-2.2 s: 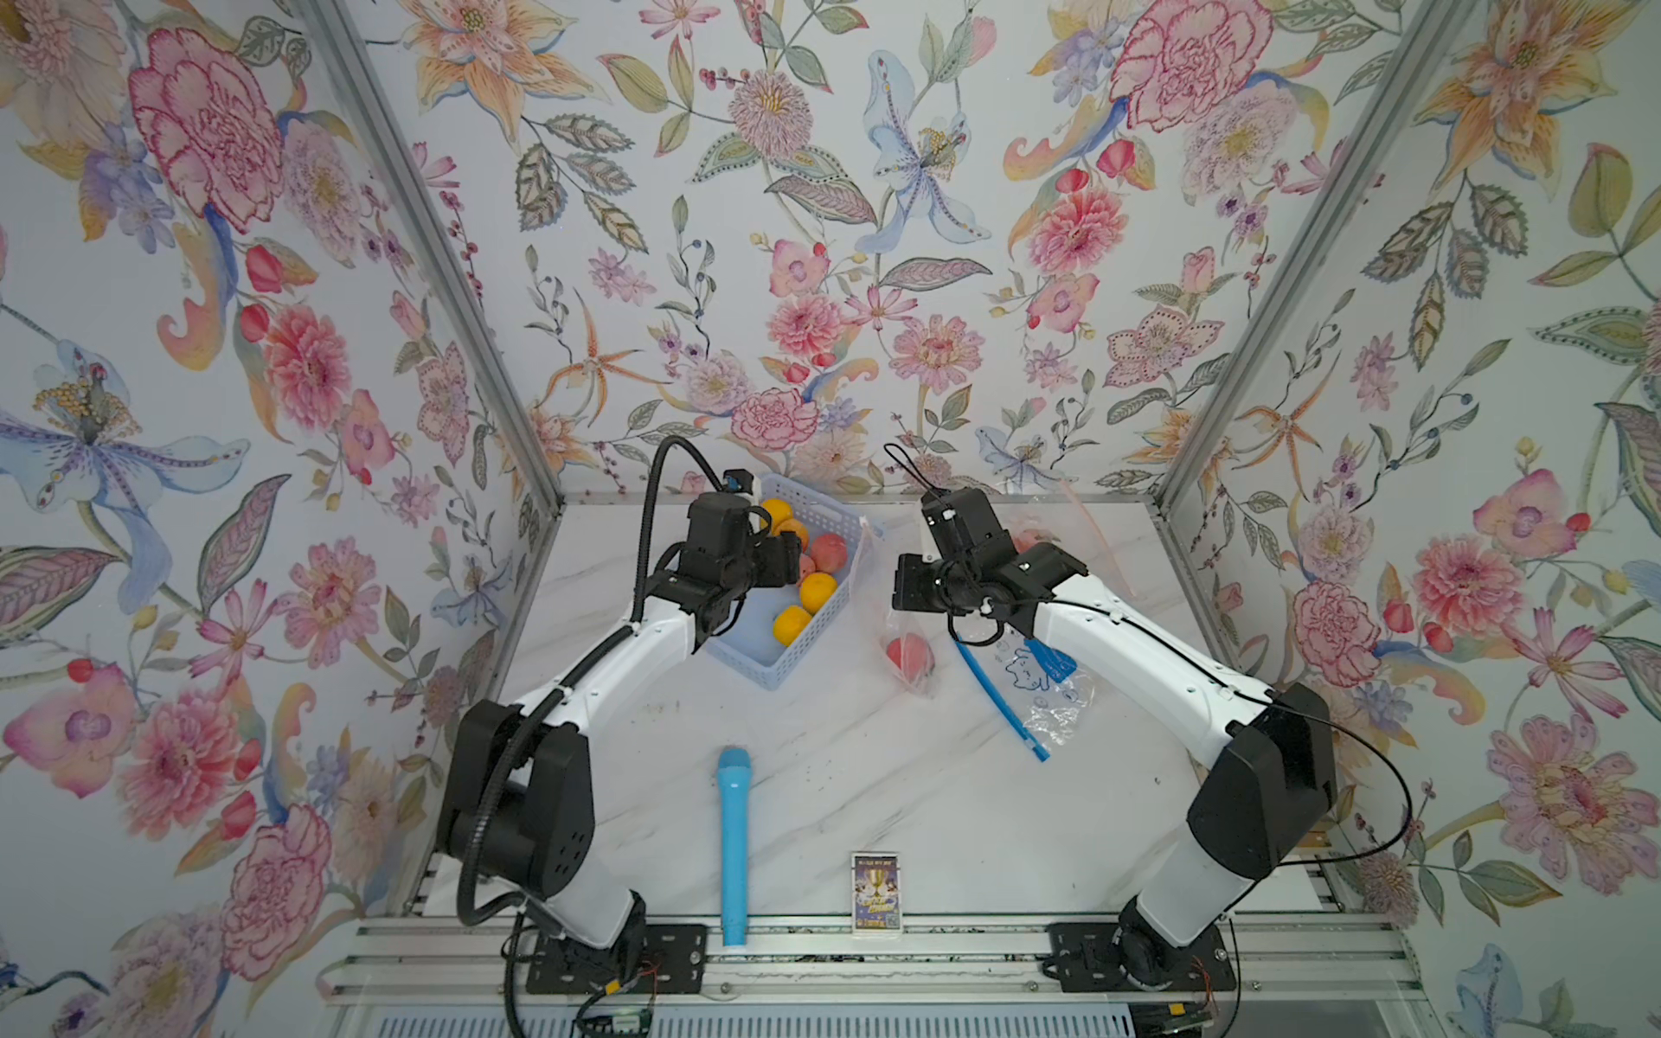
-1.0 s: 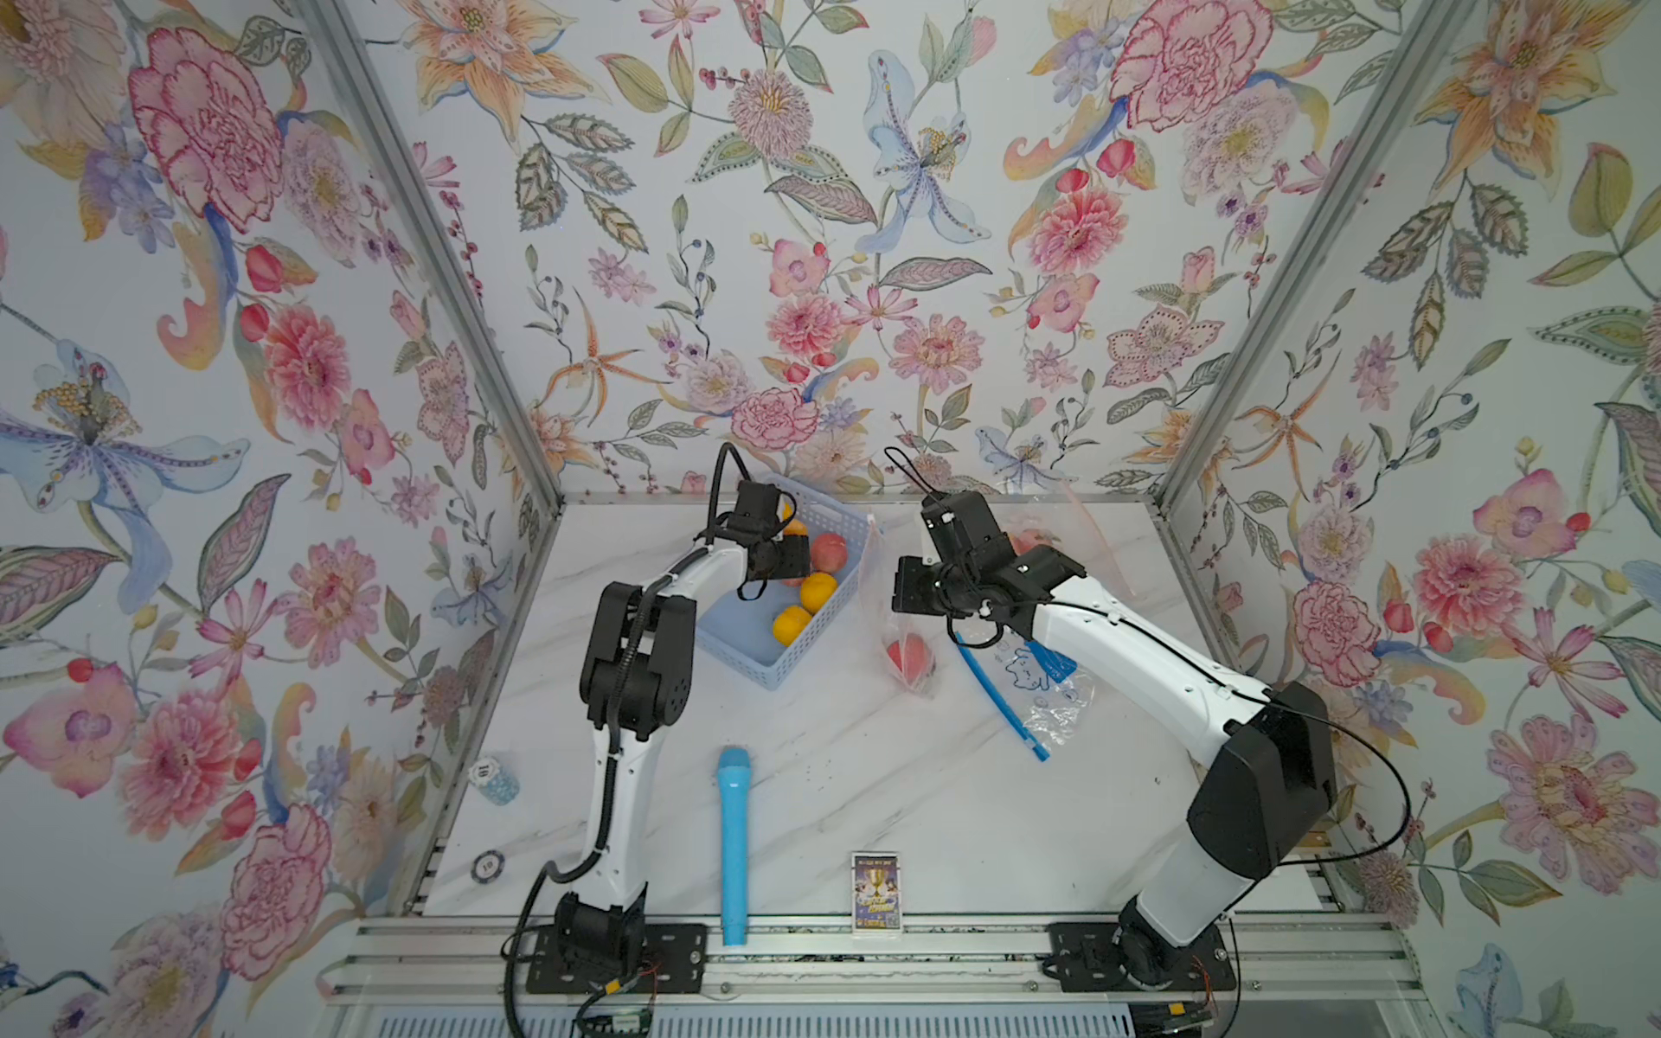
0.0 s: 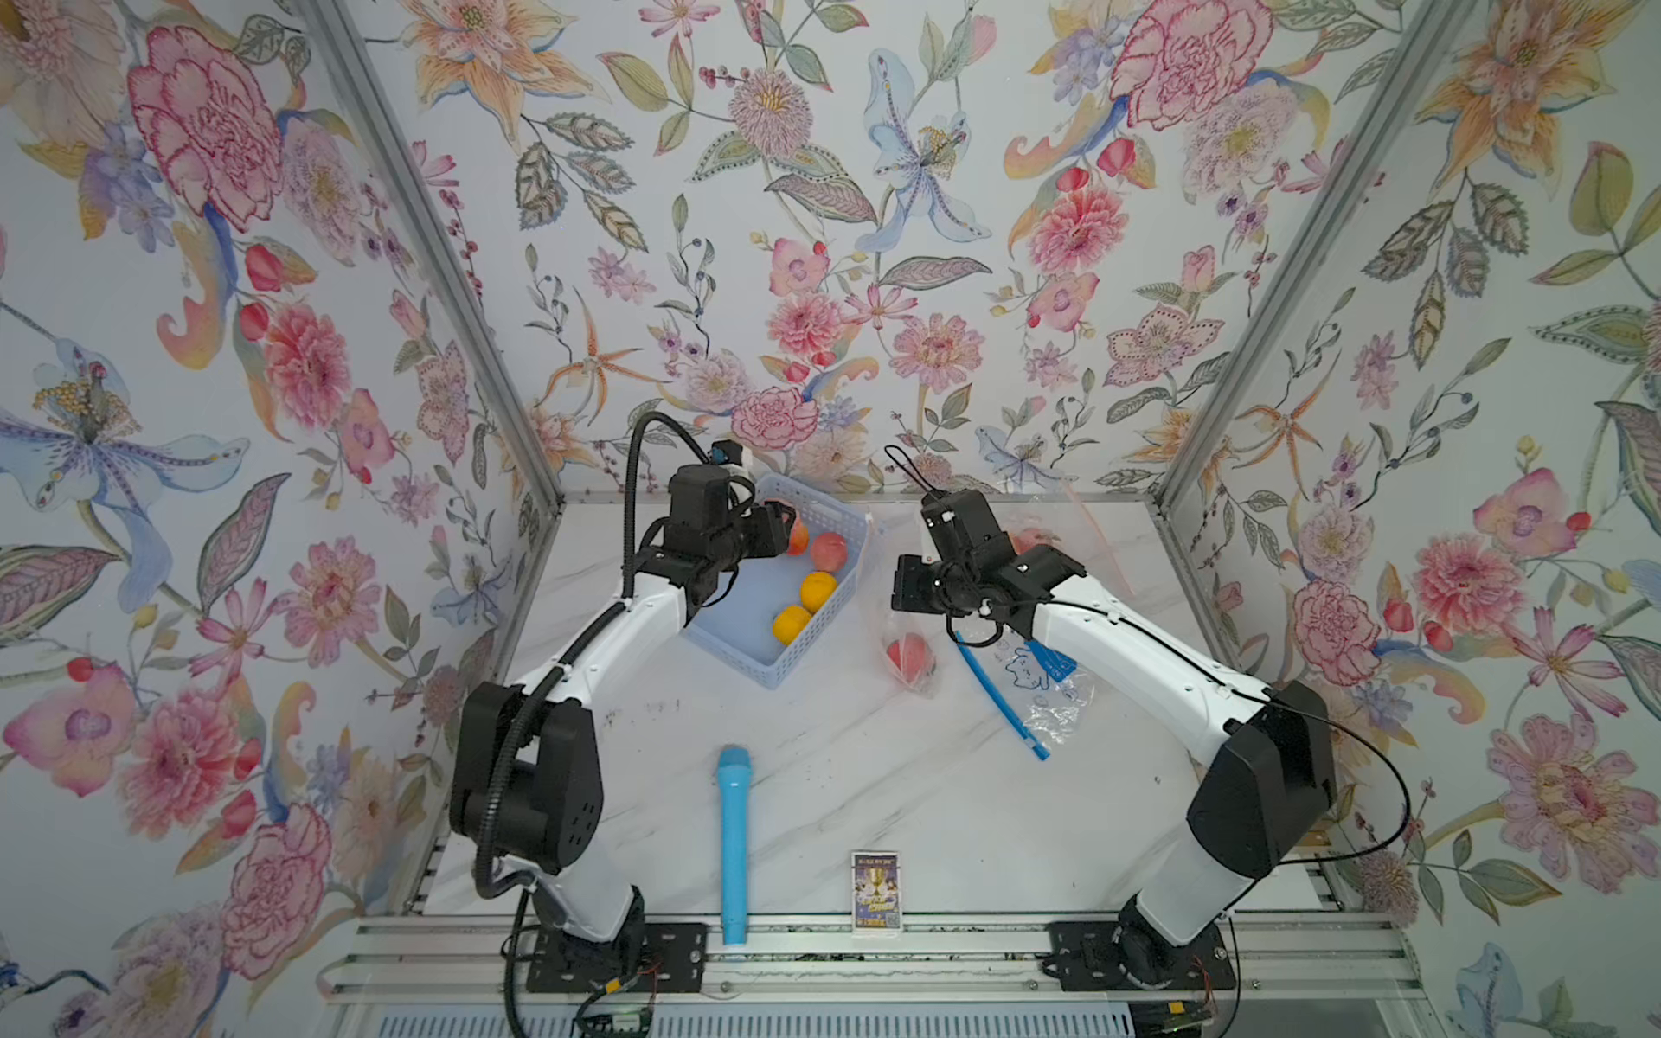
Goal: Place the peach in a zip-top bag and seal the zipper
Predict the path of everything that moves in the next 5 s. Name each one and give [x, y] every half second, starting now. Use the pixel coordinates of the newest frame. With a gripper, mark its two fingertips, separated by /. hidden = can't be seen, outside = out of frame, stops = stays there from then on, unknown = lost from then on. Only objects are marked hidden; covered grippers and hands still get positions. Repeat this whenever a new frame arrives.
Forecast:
pink peach: [789, 537] [862, 529] [864, 558] [875, 618] [901, 625] stops
robot's left gripper: [764, 516]/[795, 514] [848, 525]/[879, 532] [851, 553]/[882, 560] [842, 584]/[888, 596] [823, 554]/[879, 569] [758, 570]/[818, 578] [744, 612]/[798, 619] [751, 623]/[800, 628] [760, 620]/[802, 624] [756, 598]/[799, 601] [748, 603]/[792, 608]

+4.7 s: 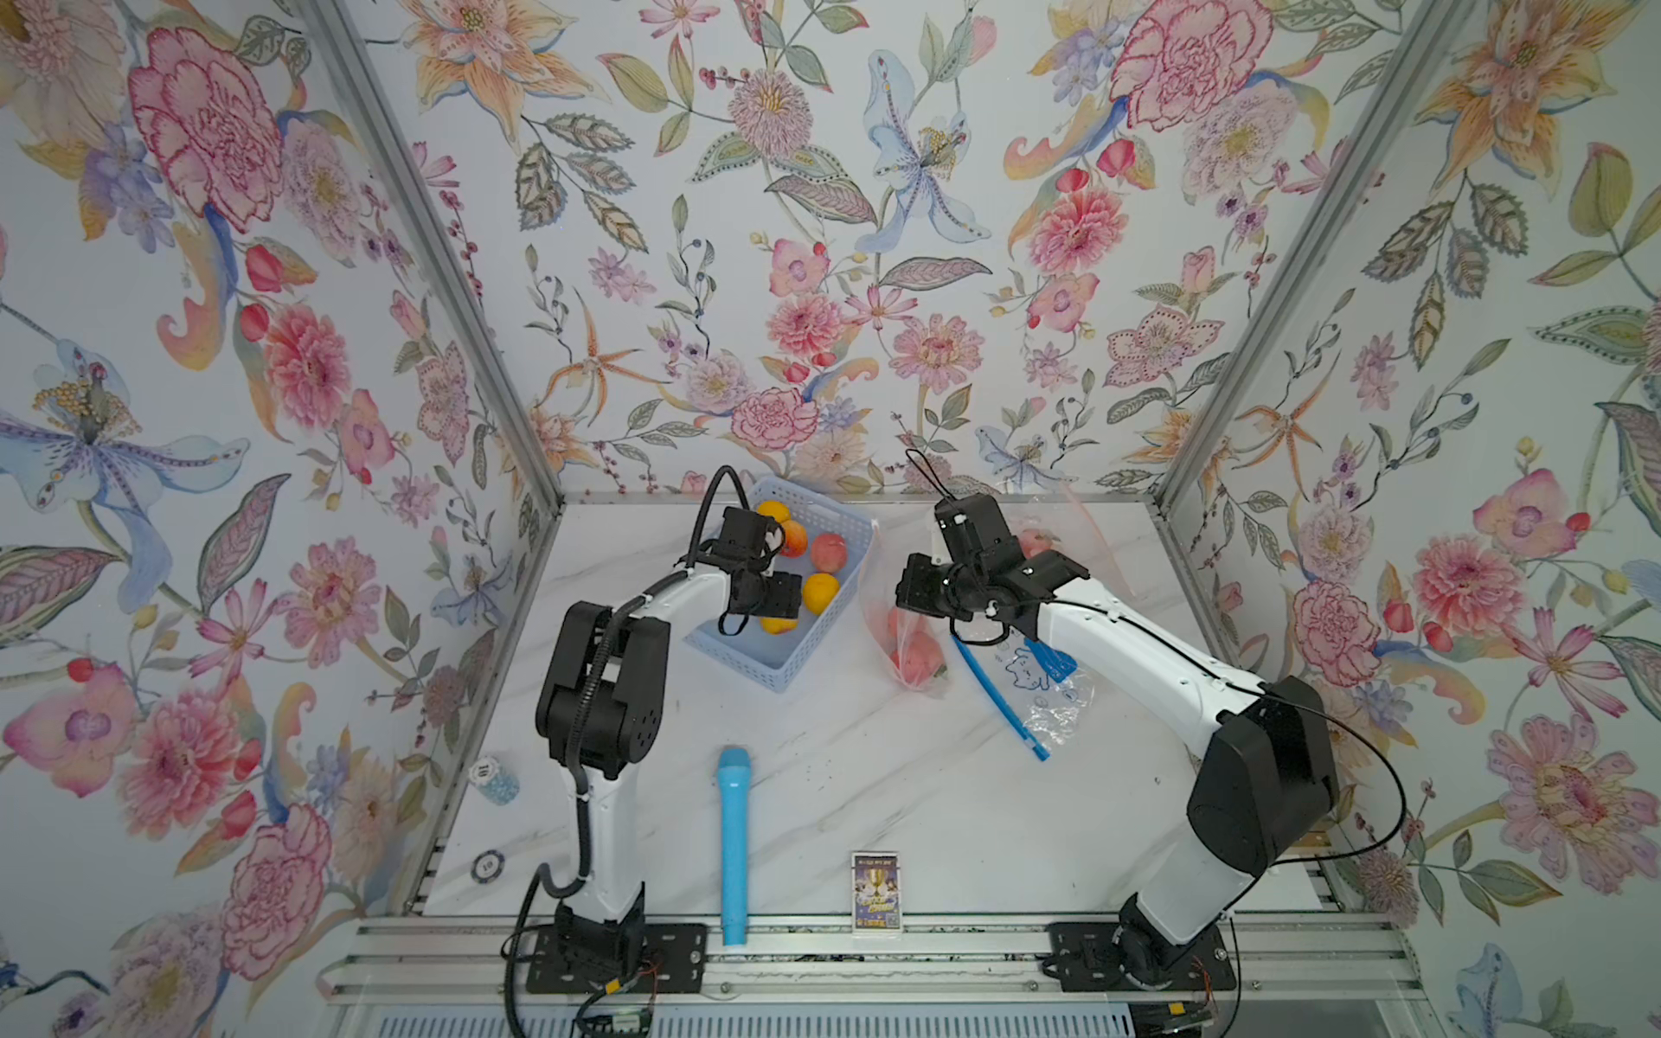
pink peach: [906, 628] [906, 629] [906, 630] [906, 631] [914, 643] [920, 650] [921, 651] [921, 653] [902, 660] [867, 675] [867, 675]
yellow peach: [779, 615] [785, 589] [791, 563] [841, 548] [863, 562] [867, 574] [869, 618] [892, 630] [882, 638] [862, 649] [864, 641]
pink peach: [919, 659] [918, 660] [917, 661] [914, 662] [907, 664] [906, 666] [906, 667] [910, 667] [898, 678] [867, 693] [867, 693]
clear bag with pink zipper: [906, 631] [906, 631] [906, 631] [906, 631] [904, 635] [903, 636] [901, 636] [903, 636] [891, 640] [867, 651] [867, 651]
robot's left gripper: [756, 597]/[798, 601] [750, 606]/[787, 610] [753, 586]/[788, 589] [828, 544]/[864, 552] [860, 563]/[894, 571] [850, 565]/[891, 577] [849, 564]/[895, 576] [829, 557]/[874, 568] [850, 592]/[856, 594] stops
robot's right gripper: [897, 590]/[897, 590] [895, 588]/[895, 588] [896, 592]/[896, 592] [894, 592]/[894, 592] [892, 593]/[892, 593] [892, 593]/[892, 593] [891, 593]/[891, 594] [890, 593]/[890, 593] [892, 593]/[892, 593] [847, 616]/[876, 610] [849, 644]/[894, 630]

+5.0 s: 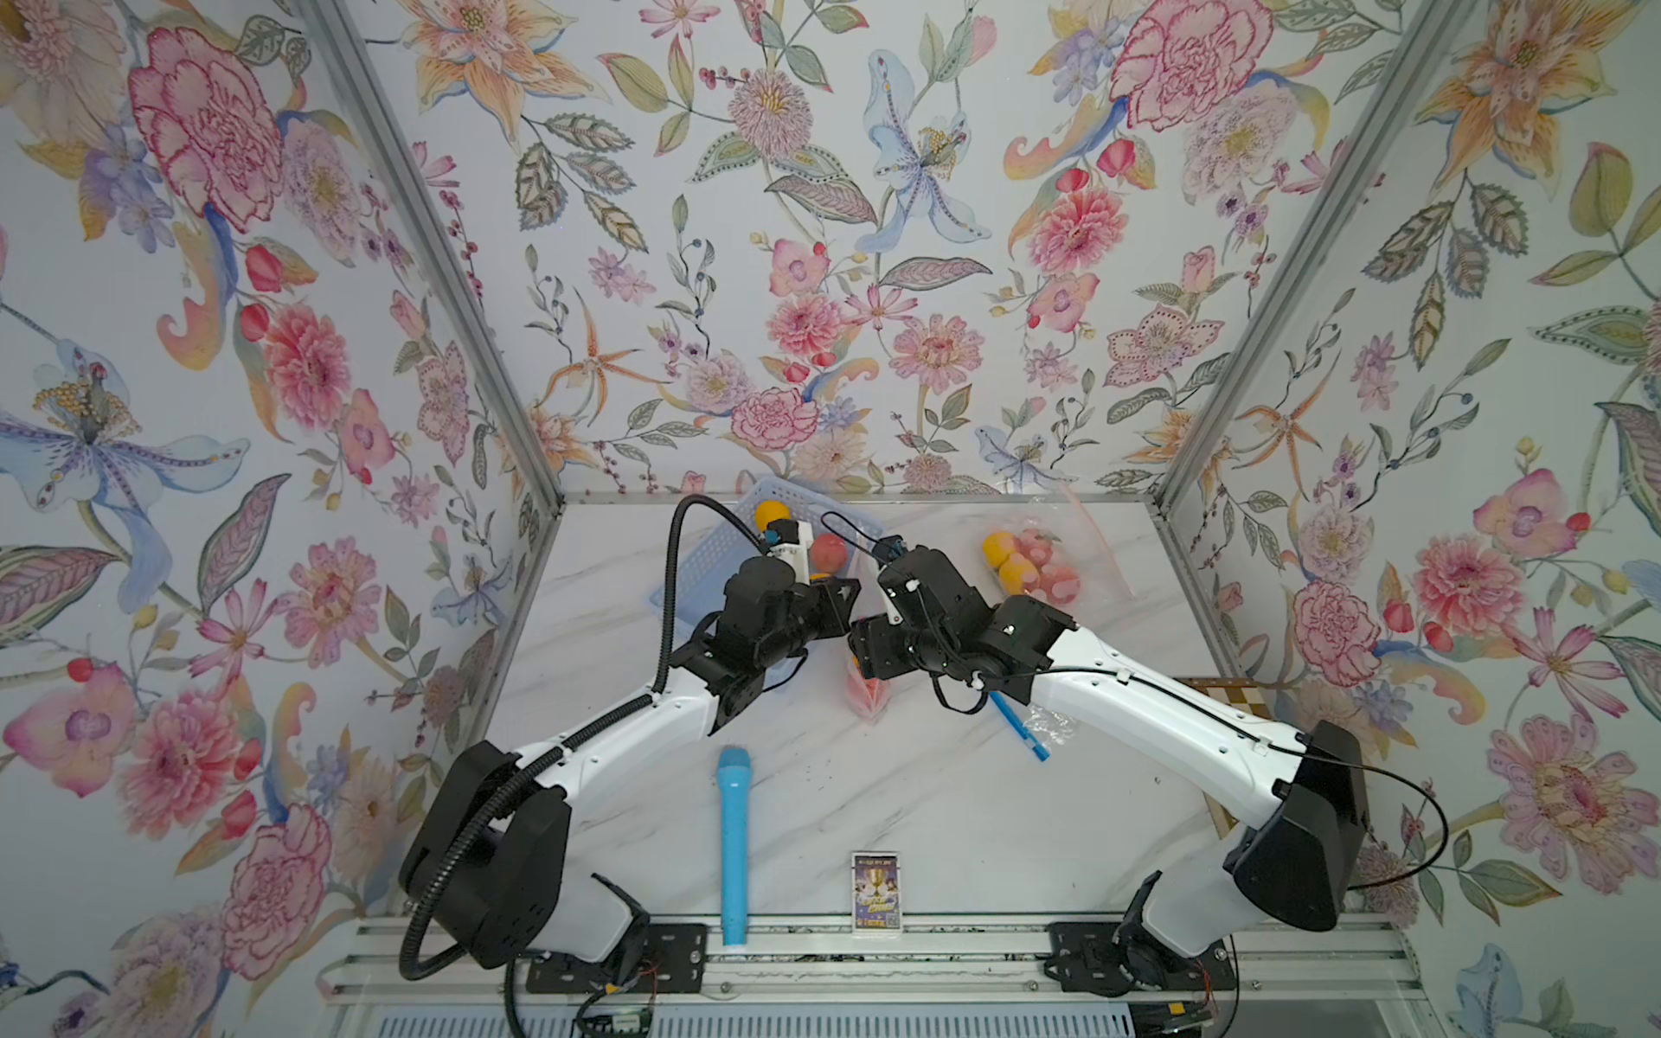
pink peach: [867, 675] [869, 677] [872, 673] [886, 670] [895, 689] [893, 711] [890, 708] [895, 703] [898, 698] [898, 704] [888, 682]
yellow peach: [864, 641] [869, 636] [867, 640] [877, 641] [878, 662] [869, 685] [872, 682] [877, 677] [877, 667] [877, 672] [873, 658]
pink peach: [867, 693] [869, 695] [874, 691] [892, 687] [906, 705] [906, 724] [903, 724] [908, 719] [908, 714] [910, 719] [903, 702]
robot's left gripper: [857, 586]/[861, 586] [857, 582]/[863, 581] [840, 574]/[868, 568] [750, 554]/[800, 552] [777, 578]/[821, 611] [806, 547]/[827, 588] [831, 550]/[835, 575] [810, 519]/[825, 551] [812, 538]/[823, 590] [839, 553]/[841, 602] [839, 579]/[840, 580]
robot's right gripper: [849, 644]/[894, 630] [844, 656]/[888, 648] [870, 643]/[870, 643] [895, 628]/[895, 628] [907, 652]/[907, 652] [905, 667]/[905, 667] [905, 667]/[905, 666] [909, 662]/[909, 661] [912, 657]/[912, 656] [912, 662]/[913, 661] [923, 653]/[924, 652]

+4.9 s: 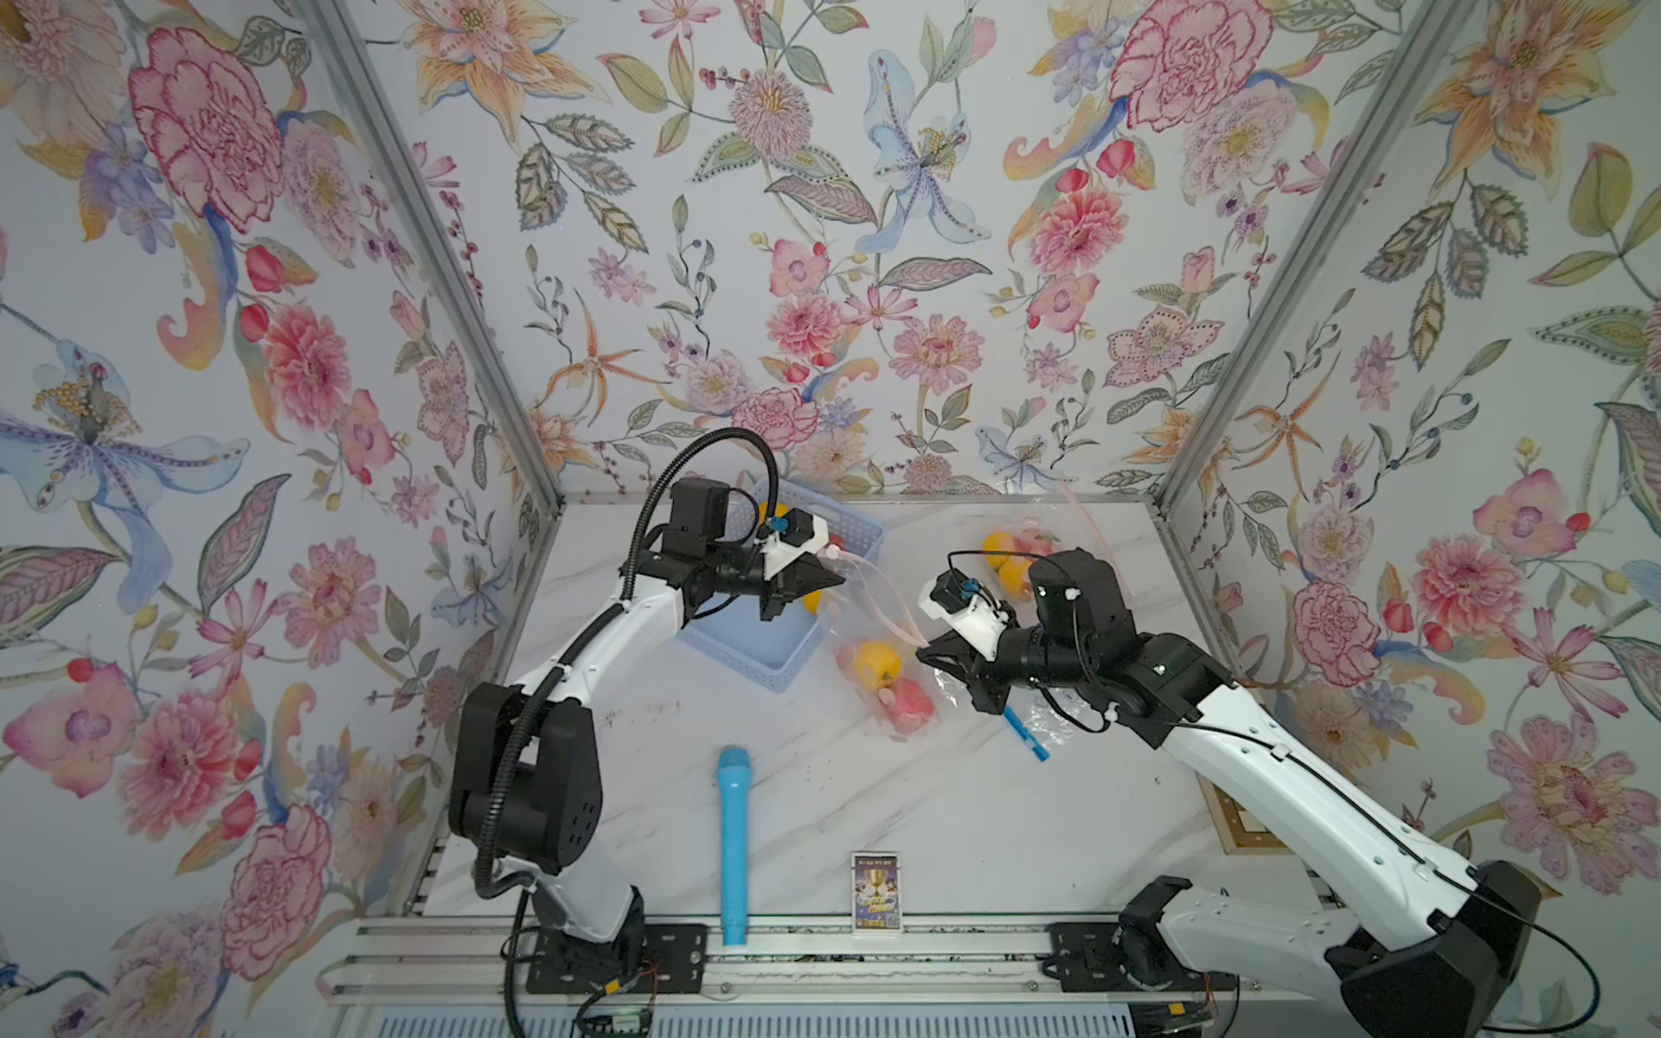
pink peach: [898, 695] [849, 631] [846, 628] [846, 628] [846, 628] [846, 628] [846, 628] [864, 633] [888, 659] stops
yellow peach: [877, 662] [854, 644] [859, 649] [859, 649] [859, 649] [859, 649] [859, 644] [877, 641] [903, 671] [912, 683] [910, 684]
pink peach: [911, 708] [869, 677] [885, 675] [887, 675] [886, 675] [885, 675] [885, 670] [895, 672] [923, 705] [935, 718] [936, 717]
clear bag with pink zipper: [885, 651] [872, 654] [875, 646] [875, 644] [874, 644] [872, 644] [872, 638] [885, 641] [917, 669] stops
robot's left gripper: [844, 578]/[844, 578] [853, 598]/[853, 599] [848, 590]/[848, 590] [846, 591]/[847, 591] [847, 591]/[848, 591] [848, 591]/[848, 591] [848, 588]/[849, 589] [884, 588]/[884, 588] [900, 596]/[920, 613] [872, 602]/[887, 629] [883, 609]/[888, 629]
robot's right gripper: [919, 656]/[919, 656] [930, 645]/[944, 624] [864, 613]/[875, 595] [838, 591]/[848, 575] [836, 587]/[847, 569] [833, 585]/[839, 573] [836, 581]/[838, 578] [874, 582]/[876, 580] [911, 600]/[913, 598] [893, 618]/[895, 616] [888, 620]/[890, 618]

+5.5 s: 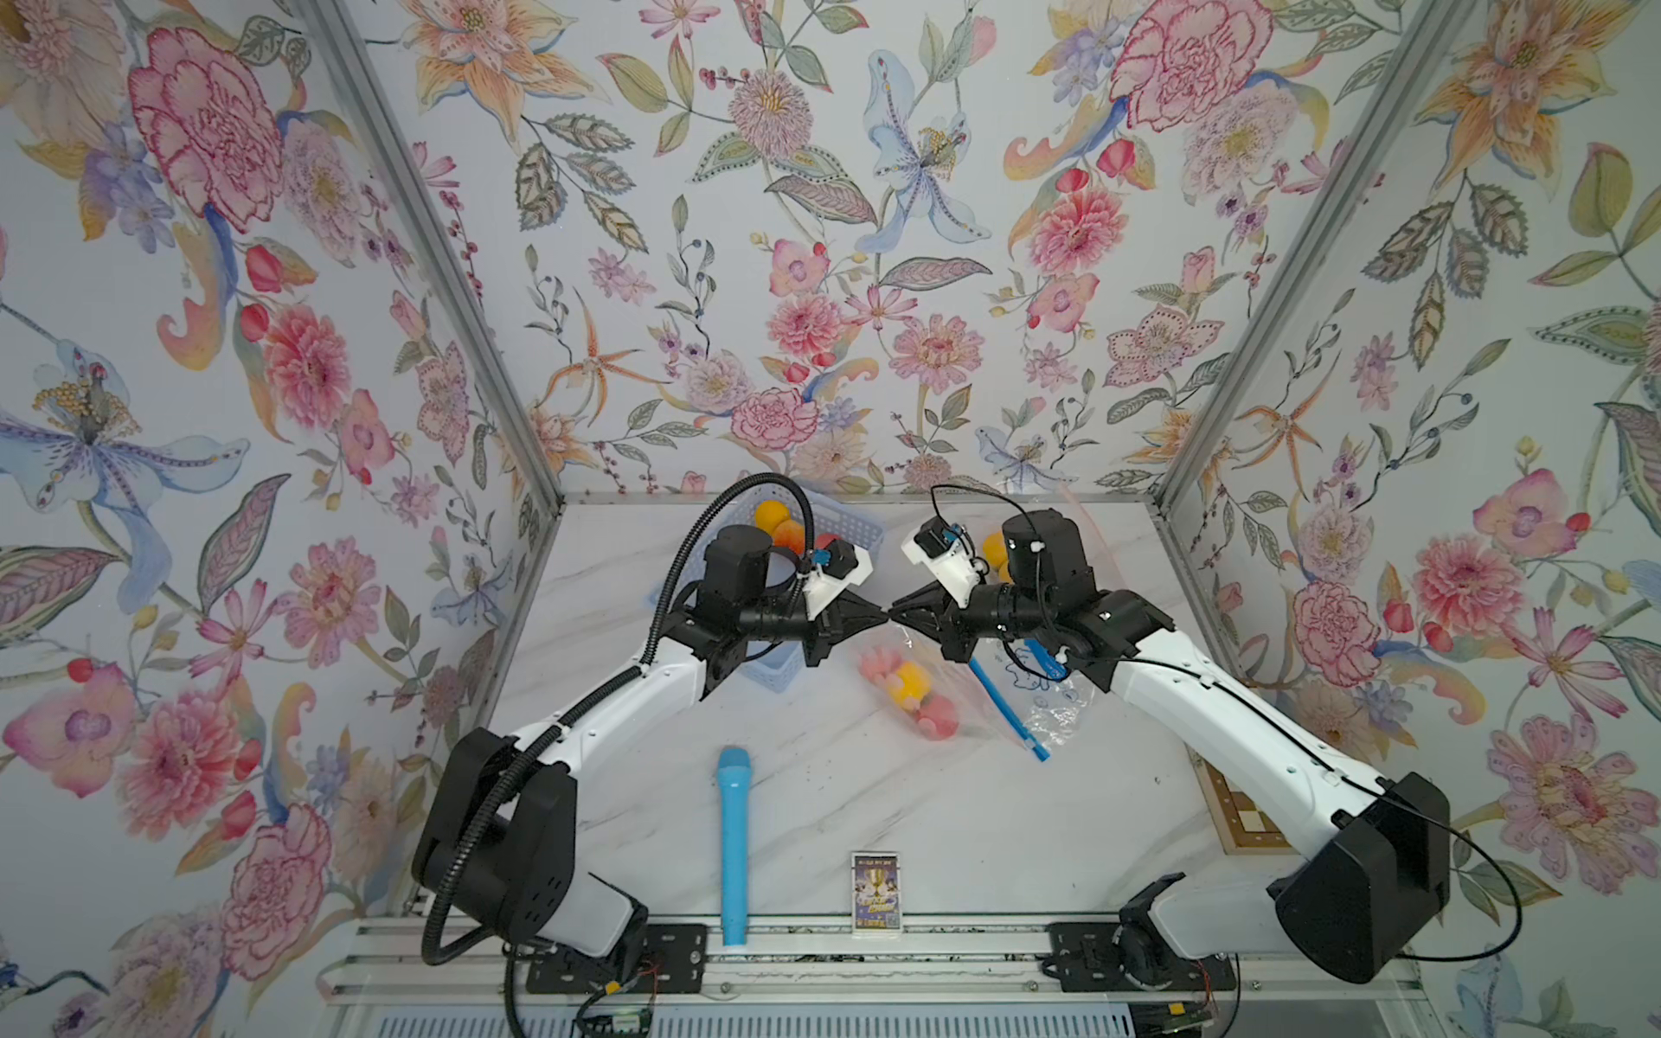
pink peach: [880, 664] [876, 662] [868, 657] [864, 649] [848, 642] [846, 641] [860, 621] [878, 596] [898, 575] [921, 556] [938, 543]
yellow peach: [908, 685] [904, 676] [894, 663] [888, 649] [880, 642] [881, 641] [896, 620] [912, 594] [929, 570] [947, 548] [965, 535]
pink peach: [937, 716] [935, 703] [925, 689] [920, 673] [914, 661] [915, 657] [929, 639] [946, 616] [955, 598] [958, 583] [965, 572]
clear bag with pink zipper: [916, 677] [910, 664] [899, 649] [893, 634] [881, 623] [881, 620] [897, 599] [914, 571] [932, 558] [950, 553] [967, 550]
robot's left gripper: [886, 615]/[886, 616] [863, 585]/[863, 586] [825, 553]/[826, 553] [817, 546]/[817, 546] [827, 544]/[827, 545] [835, 553]/[835, 553] [837, 559]/[838, 560] [820, 541]/[847, 562] [770, 516]/[822, 541] [760, 537]/[814, 554] [767, 553]/[819, 562]
robot's right gripper: [891, 615]/[892, 613] [901, 617]/[903, 614] [929, 630]/[931, 628] [970, 642]/[972, 640] [960, 649]/[977, 638] [928, 626]/[957, 610] [917, 594]/[952, 573] [933, 594]/[933, 594] [980, 514]/[981, 514] [975, 515]/[975, 515] [1000, 531]/[1010, 536]

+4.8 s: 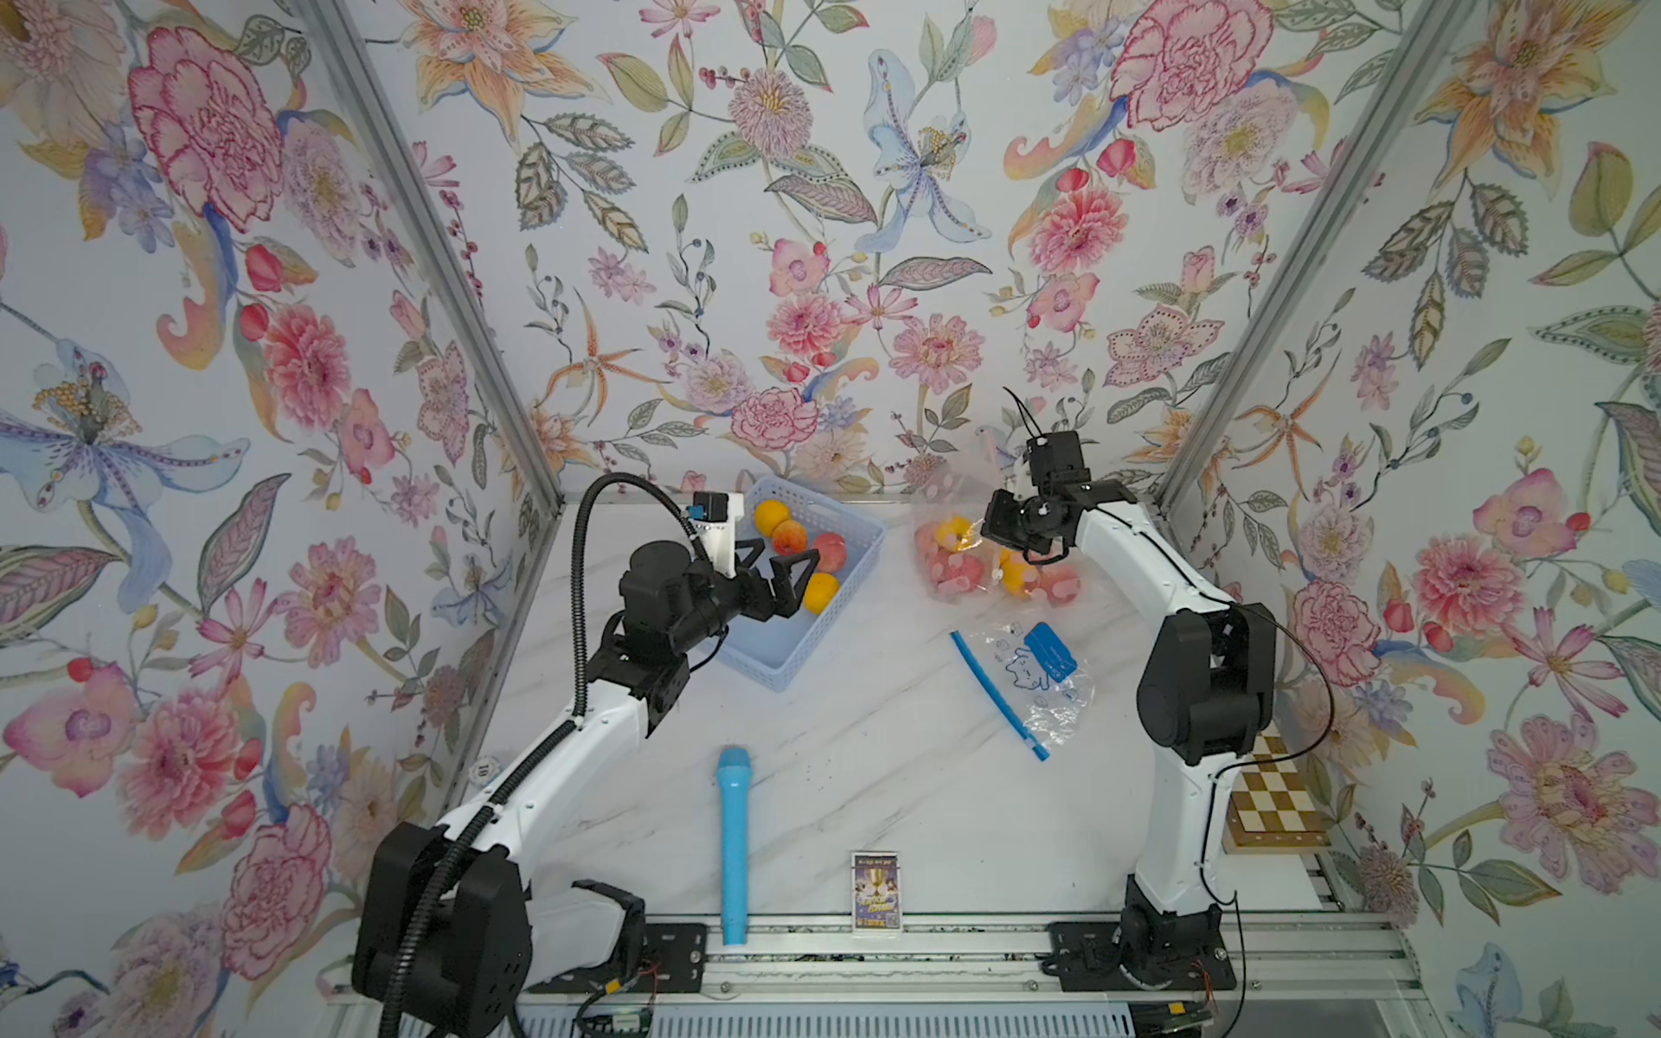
clear bag with blue zipper: [1028, 685] [1028, 685] [1028, 685] [1028, 685] [1017, 689] [988, 686] [926, 661] [905, 648] stops
robot's left gripper: [766, 544]/[818, 556] [769, 556]/[820, 563] [759, 555]/[811, 559] [754, 555]/[804, 554] [746, 564]/[797, 559] [742, 572]/[793, 563] [810, 620]/[857, 617] [840, 629]/[870, 627] [862, 635]/[862, 635] [865, 638]/[866, 638] [845, 649]/[855, 648]
robot's right gripper: [986, 529]/[987, 530] [1012, 523]/[1032, 532] [997, 590]/[1026, 594] [977, 691]/[1010, 693] [986, 699]/[996, 700] [957, 697]/[958, 697] [901, 664]/[901, 664] [882, 652]/[882, 652] [916, 636]/[919, 636] [884, 648]/[908, 647] [940, 637]/[941, 637]

